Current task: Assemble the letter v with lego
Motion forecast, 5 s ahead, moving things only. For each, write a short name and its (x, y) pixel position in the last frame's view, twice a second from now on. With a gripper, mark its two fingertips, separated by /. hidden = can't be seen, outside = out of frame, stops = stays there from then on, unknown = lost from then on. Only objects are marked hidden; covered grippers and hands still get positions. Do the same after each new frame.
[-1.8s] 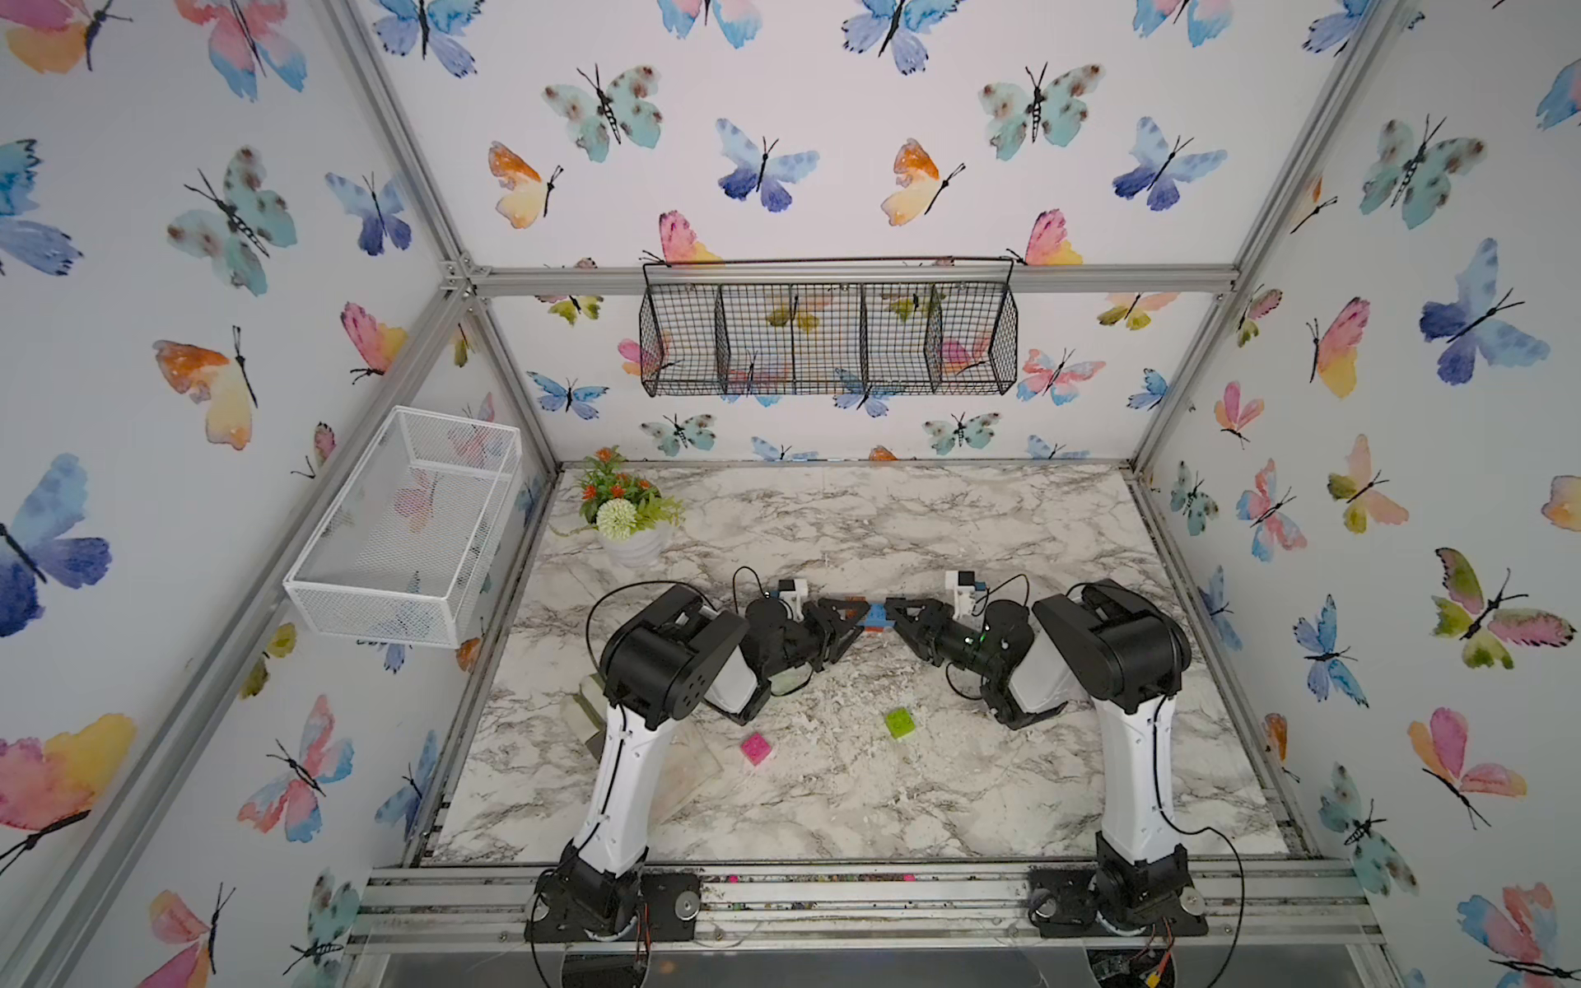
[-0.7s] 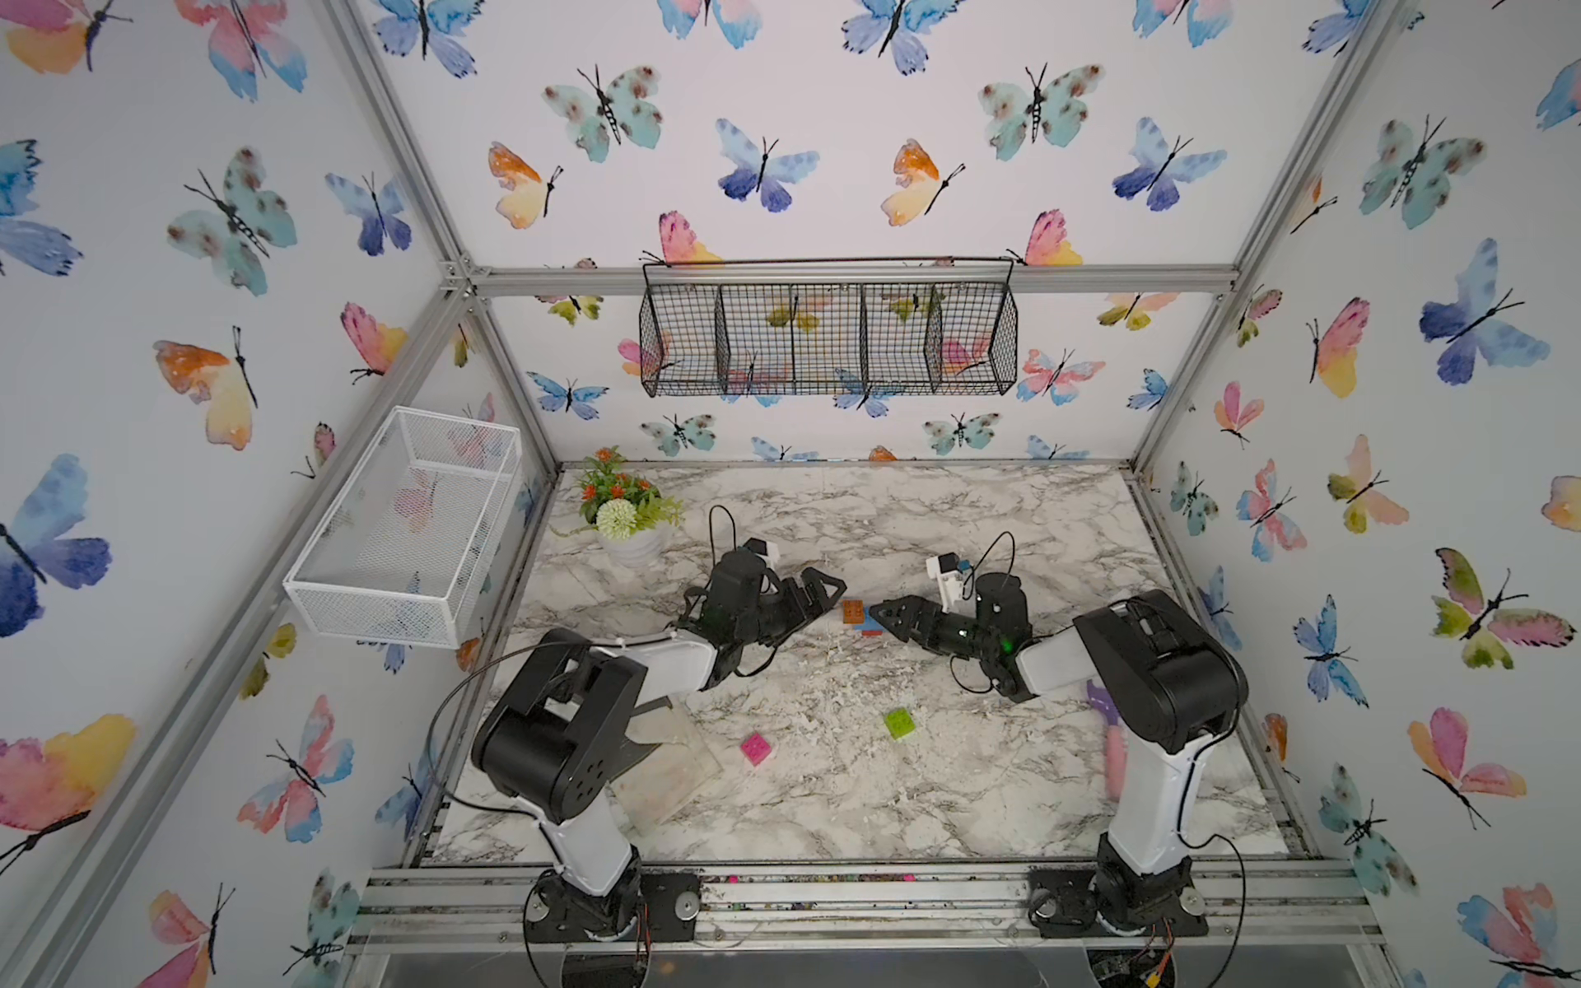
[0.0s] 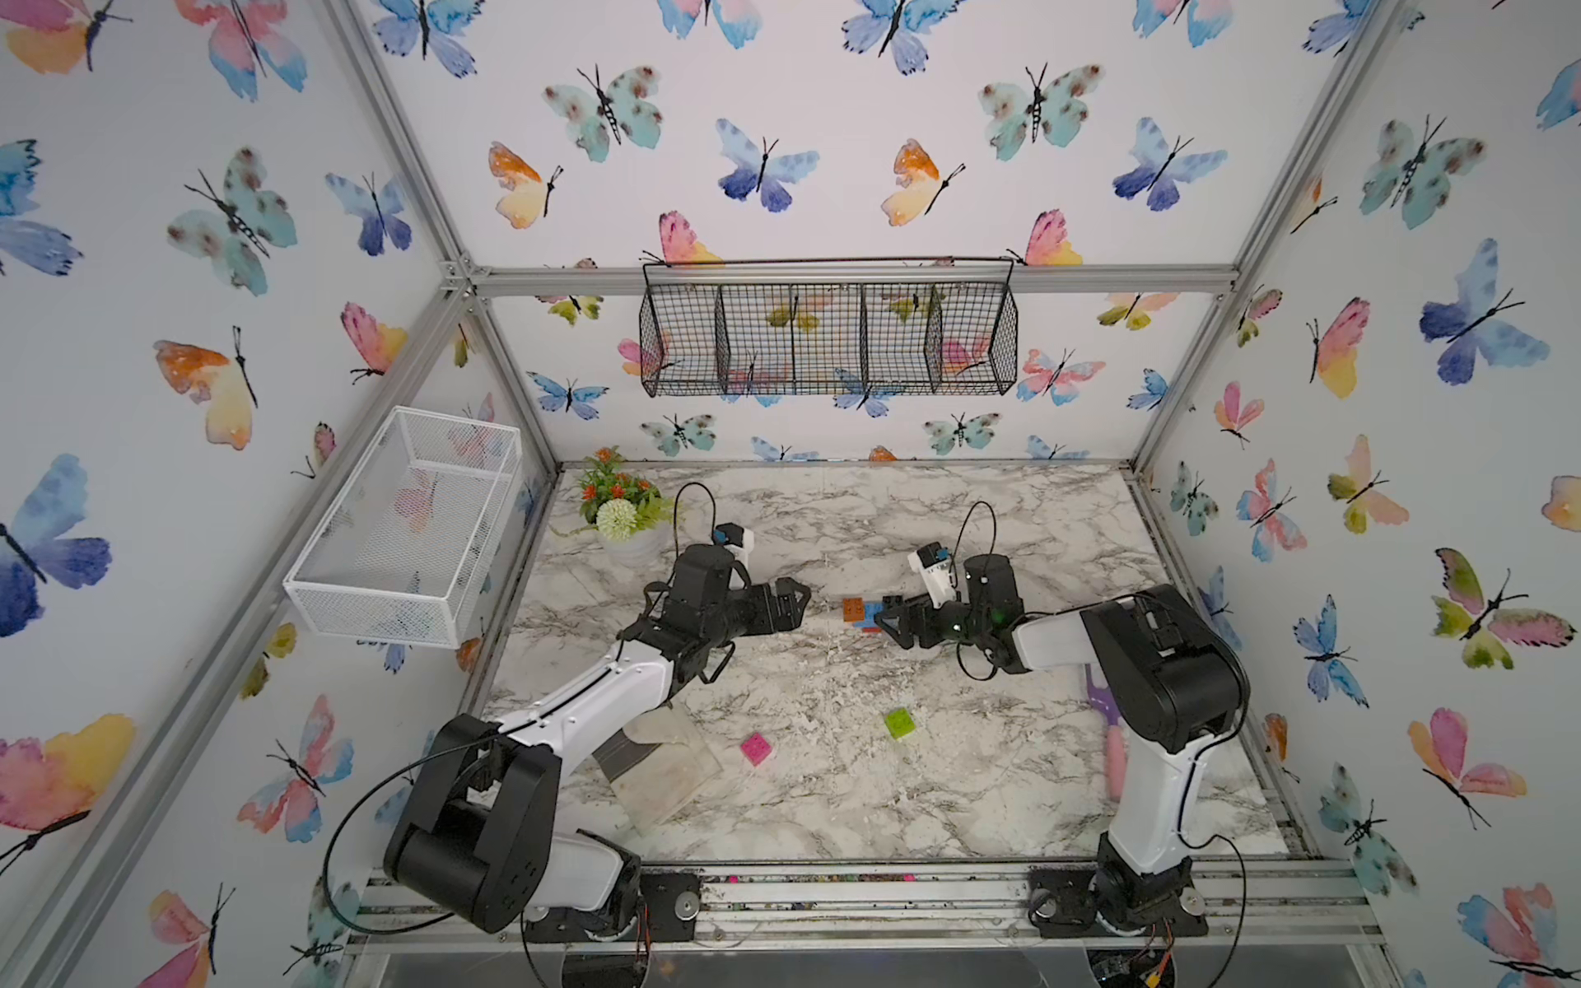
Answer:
long blue lego brick: (877, 613) (872, 614) (864, 621) (858, 626) (853, 629) (846, 634) (845, 635) (845, 637) (845, 635) (853, 627) (862, 620)
red lego brick: (877, 627) hidden hidden (850, 637) (846, 640) (839, 646) (836, 644) (833, 644) (833, 643) (848, 638) (865, 635)
black lego brick: (892, 605) (888, 609) (882, 617) (878, 622) hidden hidden hidden (867, 640) (867, 638) (873, 619) (880, 610)
robot's left gripper: (755, 598)/(807, 592) (752, 602)/(805, 599) (744, 604)/(797, 601) (746, 606)/(798, 603) (741, 607)/(793, 603) (728, 611)/(780, 604) (716, 617)/(768, 607) (711, 625)/(762, 614) (704, 633)/(757, 622) (723, 675)/(781, 674) (739, 726)/(789, 731)
robot's right gripper: (873, 617)/(902, 603) (857, 631)/(885, 606) (853, 647)/(872, 625) (851, 633)/(865, 617) (851, 630)/(862, 619) (846, 639)/(856, 633) (844, 639)/(862, 636) (855, 639)/(891, 629) (856, 651)/(900, 634) (878, 633)/(929, 616) (885, 621)/(937, 610)

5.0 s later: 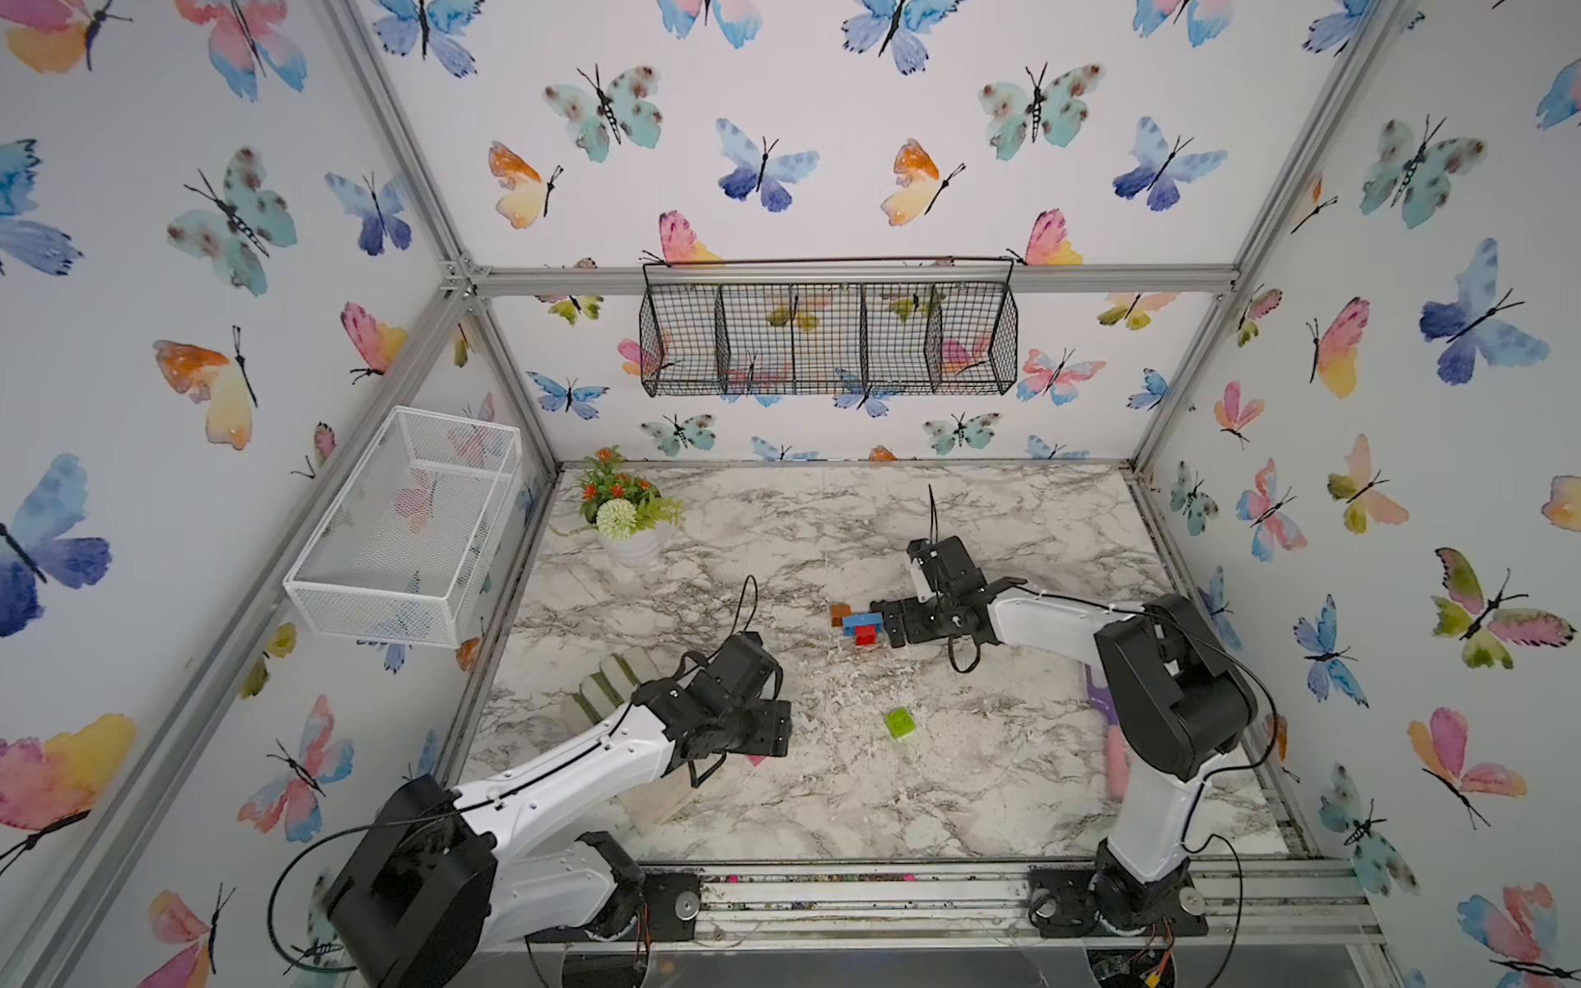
pink lego brick: (756, 746) hidden hidden hidden hidden (805, 698) (828, 677) (844, 662) (847, 659) hidden hidden
robot's left gripper: (739, 726)/(789, 731) (732, 752)/(775, 747) (738, 750)/(768, 743) (744, 750)/(773, 745) (748, 751)/(770, 749) (812, 648)/(827, 646) (842, 649)/(852, 647) (844, 652)/(854, 650) (826, 644)/(848, 636) (761, 625)/(795, 612) (745, 655)/(786, 642)
robot's right gripper: (885, 621)/(937, 610) (892, 634)/(945, 623) (895, 641)/(948, 630) (895, 638)/(947, 628) (890, 641)/(941, 629) (861, 689)/(882, 644) (835, 686)/(854, 635) (828, 673)/(839, 646) (834, 659)/(844, 641) (855, 593)/(874, 590) (889, 580)/(908, 580)

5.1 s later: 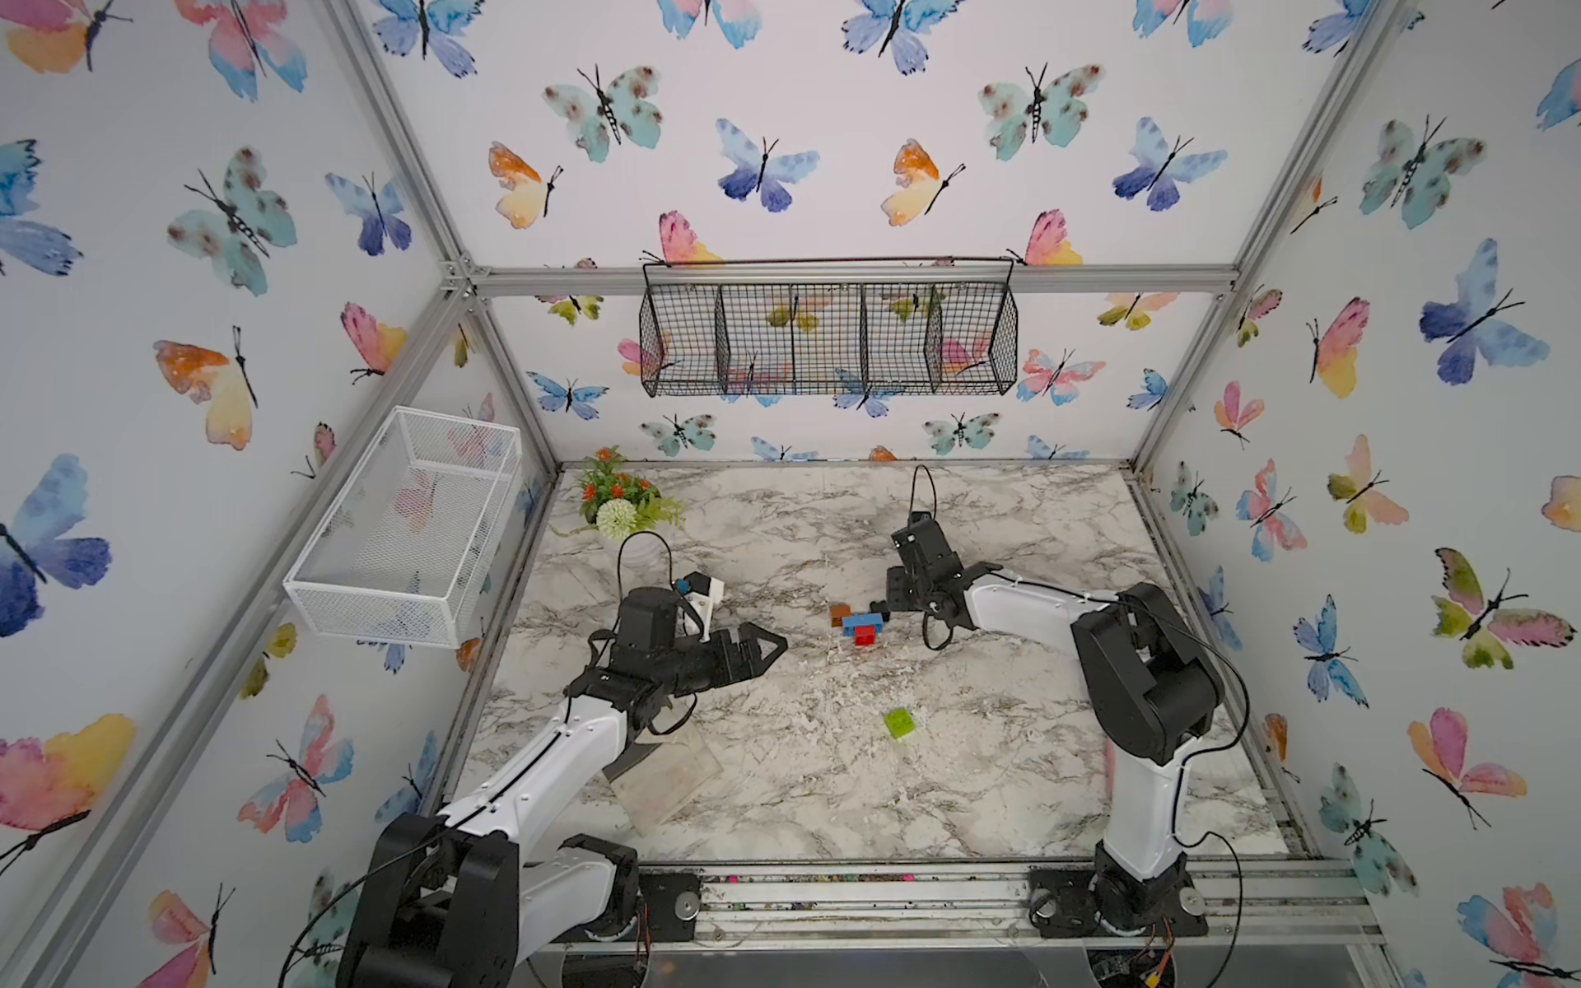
robot's left gripper: (745, 657)/(786, 644) (747, 672)/(785, 660) (755, 690)/(792, 678) (763, 692)/(798, 681) (776, 682)/(808, 673) (784, 672)/(813, 665) (798, 667)/(821, 661) (814, 655)/(834, 651) (819, 645)/(839, 641) stops
robot's right gripper: (892, 581)/(911, 581) (878, 580)/(896, 580) (870, 583)/(896, 582) (860, 557)/(909, 545) (895, 625)/(909, 569) (889, 616)/(892, 561) (884, 616)/(883, 570) (884, 615)/(882, 580) stops

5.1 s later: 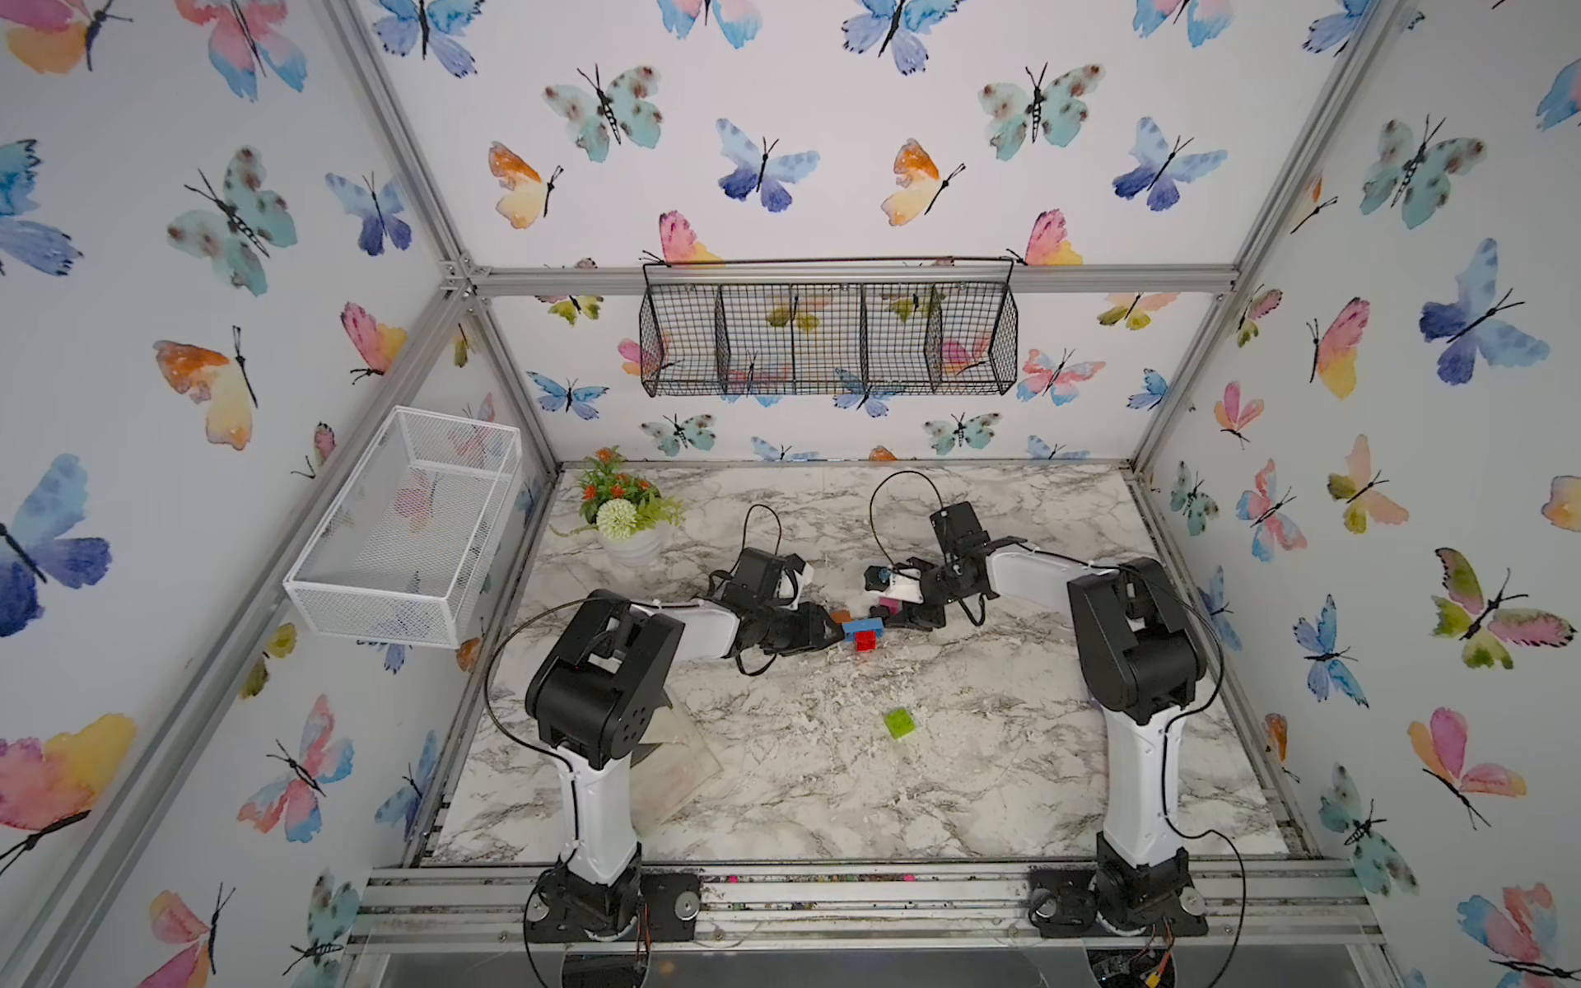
robot's left gripper: (822, 639)/(841, 635) (817, 644)/(836, 639) (817, 644)/(836, 640) (812, 647)/(833, 642) (817, 667)/(823, 666) (831, 658)/(833, 657) stops

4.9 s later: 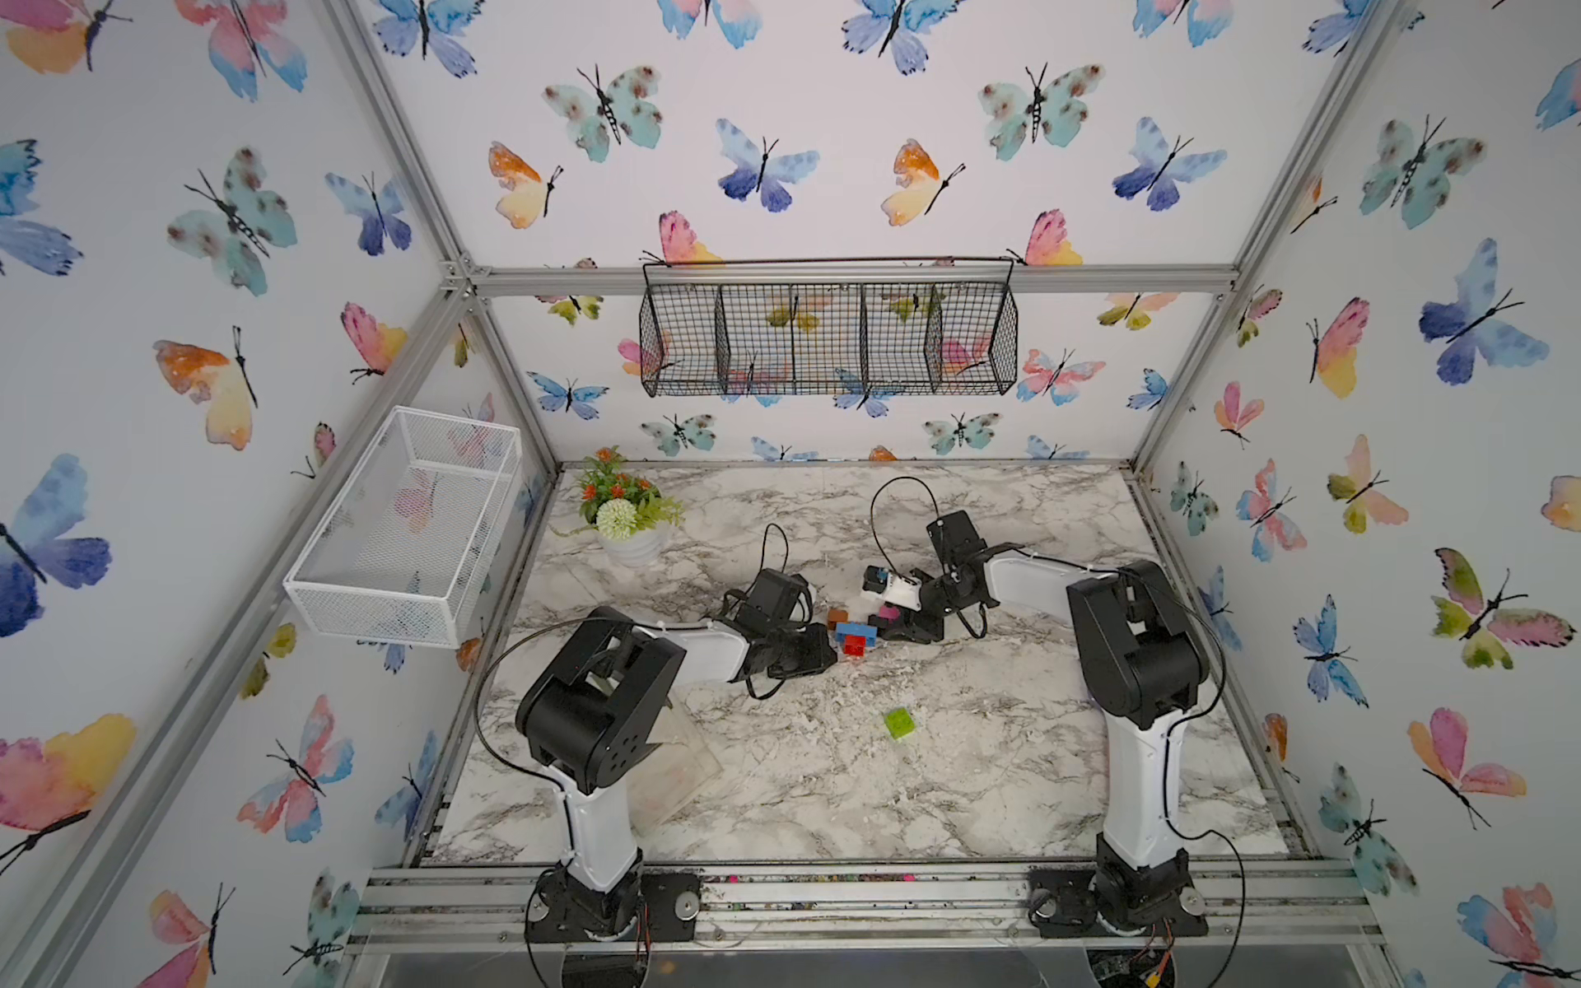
lime green lego brick: (899, 721) (899, 721) (899, 721) (899, 721) (899, 721) (899, 721) hidden hidden (926, 640) hidden hidden
robot's left gripper: (832, 659)/(837, 658) (832, 659)/(837, 658) (831, 658)/(836, 657) (824, 657)/(832, 656) (812, 655)/(821, 654) (832, 686)/(876, 686) (868, 729)/(914, 727) (882, 721)/(916, 723) (851, 725)/(884, 730) (809, 685)/(857, 682) (761, 672)/(811, 664)
robot's right gripper: (880, 635)/(881, 609) (879, 634)/(880, 611) (878, 634)/(879, 611) (876, 627)/(881, 593) (885, 630)/(898, 583) (919, 590)/(972, 574) (974, 620)/(1034, 625) (986, 626)/(1046, 635) (985, 626)/(1046, 635) (921, 638)/(959, 636) (910, 636)/(944, 631)

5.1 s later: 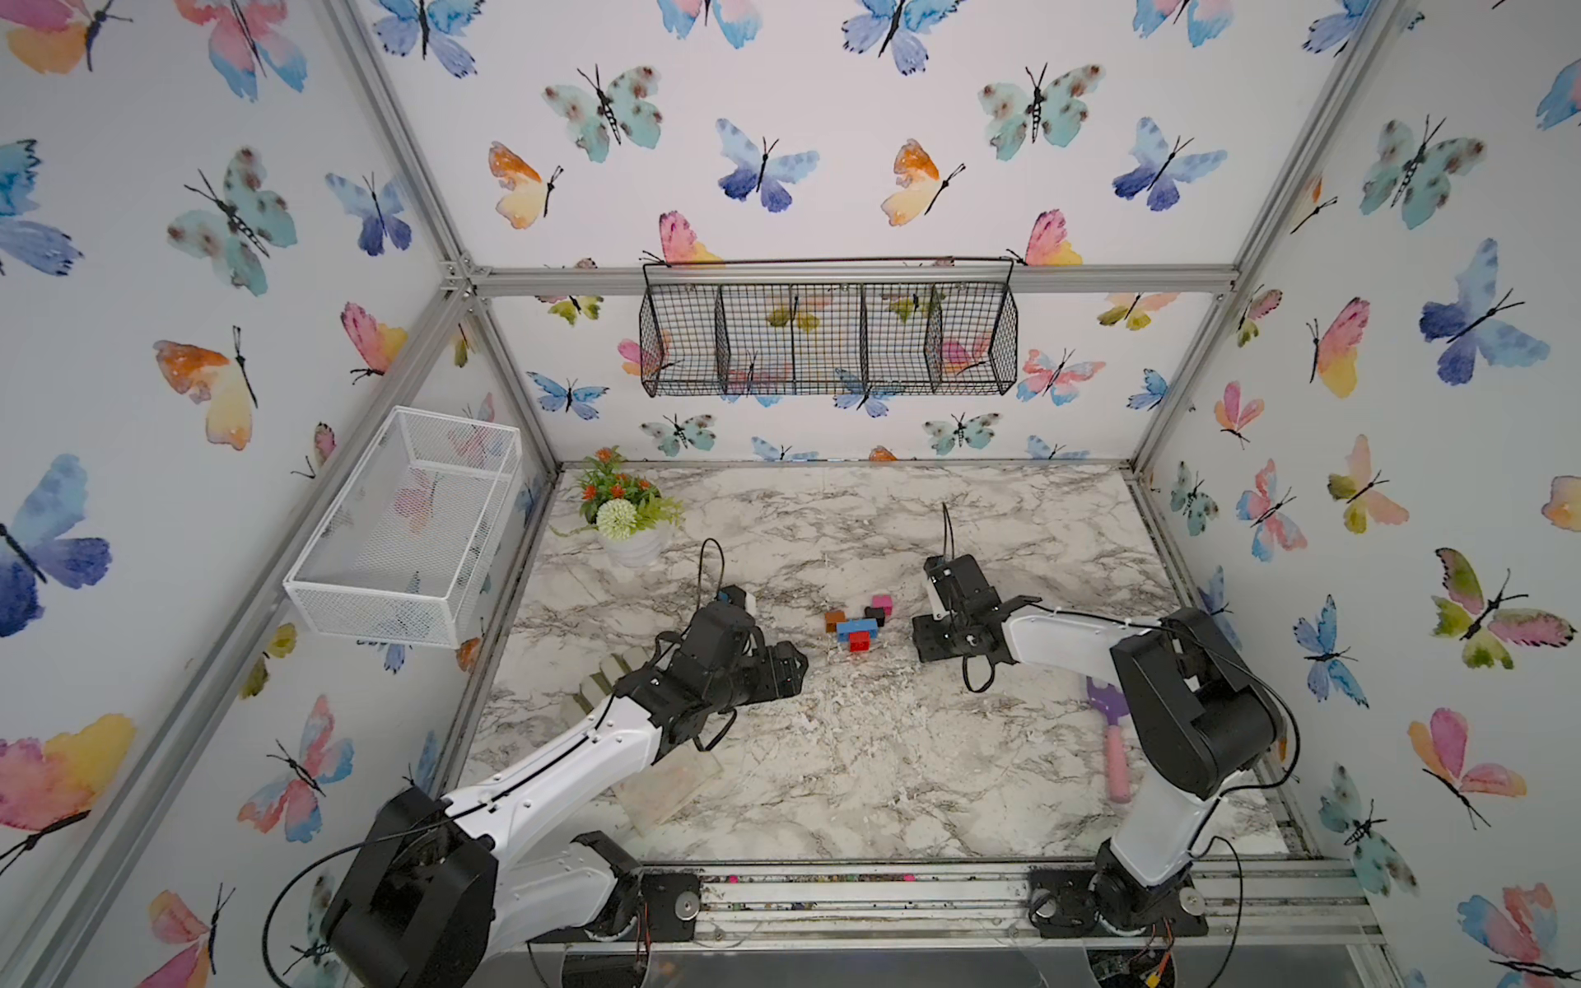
lime green lego brick: hidden hidden (889, 640) (874, 649) (860, 663) (851, 659) (841, 654) hidden hidden hidden (790, 613)
robot's left gripper: (758, 672)/(807, 664) (768, 660)/(813, 652) (833, 650)/(856, 647) (851, 669)/(870, 665) (858, 678)/(874, 674) (855, 670)/(870, 665) (848, 662)/(858, 659) (805, 616)/(817, 612) (783, 621)/(795, 614) (774, 619)/(806, 599) (720, 590)/(752, 560)
robot's right gripper: (912, 637)/(941, 632) (908, 639)/(924, 634) (886, 653)/(892, 634) (864, 671)/(865, 647) (854, 684)/(855, 661) (847, 680)/(849, 658) (840, 671)/(844, 649) (842, 652)/(856, 618) (871, 622)/(899, 601) (885, 637)/(915, 619) (827, 613)/(857, 596)

